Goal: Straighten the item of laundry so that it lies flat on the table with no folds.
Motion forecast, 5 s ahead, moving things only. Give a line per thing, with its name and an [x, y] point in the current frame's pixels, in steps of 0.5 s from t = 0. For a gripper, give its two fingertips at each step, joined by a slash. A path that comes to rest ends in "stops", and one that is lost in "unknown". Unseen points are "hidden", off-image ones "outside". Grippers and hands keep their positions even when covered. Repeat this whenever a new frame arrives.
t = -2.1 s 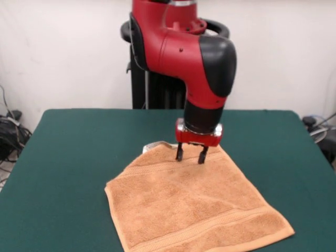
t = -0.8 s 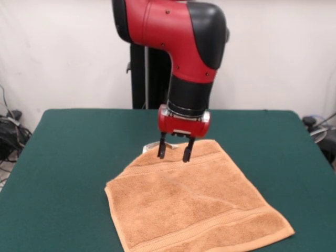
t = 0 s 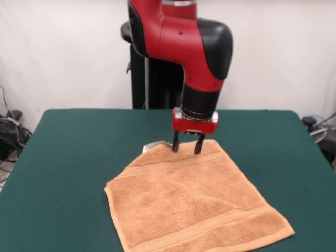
orange towel: [191, 203] [191, 203] [191, 203] [193, 202] [193, 202] [194, 202] [194, 202] [201, 202] [210, 202] [213, 201] [215, 201]
gripper: [196, 152]/[181, 151] [202, 146]/[188, 145] [205, 148]/[190, 148] [202, 149]/[202, 149] [202, 149]/[202, 149] [203, 149]/[203, 149] [204, 149]/[204, 149] [215, 151]/[215, 151] [244, 154]/[244, 154] [246, 155]/[246, 155] [251, 156]/[251, 156]

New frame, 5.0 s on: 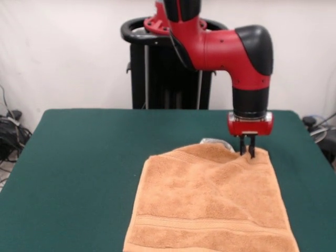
orange towel: [215, 201] [219, 200] [225, 198] [230, 196] [238, 191] [246, 185] [243, 185] stops
gripper: [251, 156]/[251, 156] [259, 158]/[259, 158] [272, 159]/[272, 159] [281, 159]/[281, 159] [288, 148]/[288, 148] [294, 131]/[294, 131] [284, 130]/[284, 130] [278, 133]/[278, 133] [277, 136]/[277, 136] [288, 139]/[276, 138] [292, 136]/[275, 134]

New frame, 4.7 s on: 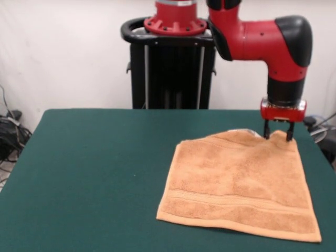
orange towel: [242, 184] [242, 184] [242, 184] [242, 184] [241, 184] [240, 184] [239, 184] [240, 185] [245, 188] [249, 190] [248, 190]
gripper: [289, 139]/[273, 137] [293, 134]/[277, 132] [284, 128]/[267, 126] [244, 138]/[229, 133] [212, 148]/[198, 142] [183, 157]/[169, 152] [184, 158]/[169, 155] [186, 160]/[171, 158] [200, 178]/[184, 177] [205, 188]/[188, 186] [179, 145]/[163, 141]

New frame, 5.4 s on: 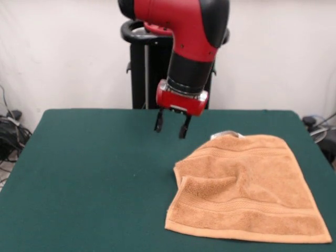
orange towel: [248, 190] [248, 190] [248, 190] [246, 191] [243, 193] [243, 193] [241, 194] [228, 196] [202, 198] [174, 198] [138, 188]
gripper: [179, 136]/[163, 131] [200, 140]/[183, 136] [230, 160]/[212, 157] [230, 183]/[212, 179] [210, 197]/[193, 192] [209, 207]/[191, 201] [201, 208]/[197, 206] [189, 206]/[189, 206] [157, 206]/[157, 206] [129, 207]/[129, 207] [82, 190]/[82, 190]

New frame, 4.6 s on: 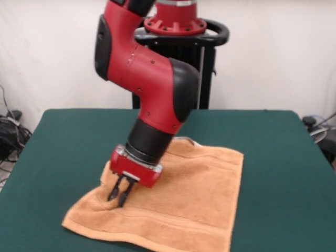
orange towel: [165, 198] [127, 184] [100, 174] [100, 174] [106, 172] [116, 167] [123, 164] [134, 160] [143, 159] [154, 157] [162, 156]
gripper: [122, 205]/[122, 205] [72, 185]/[72, 185] [55, 172]/[55, 172] [56, 172]/[56, 172] [60, 170]/[60, 170] [75, 160]/[75, 160] [87, 153]/[87, 153] [95, 148]/[95, 148] [111, 145]/[99, 140] [136, 150]/[123, 146] [148, 149]/[134, 144]

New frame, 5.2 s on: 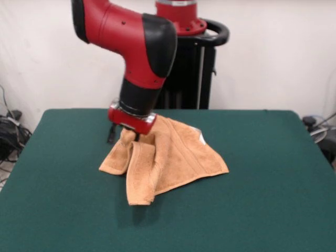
gripper: [132, 150]/[117, 144] [96, 163]/[81, 156] [89, 166]/[74, 158] [78, 170]/[64, 162] [73, 172]/[59, 164] [87, 178]/[73, 171] [97, 179]/[82, 174] [97, 178]/[82, 174] [104, 169]/[89, 166] [109, 162]/[94, 159] [110, 162]/[95, 159]

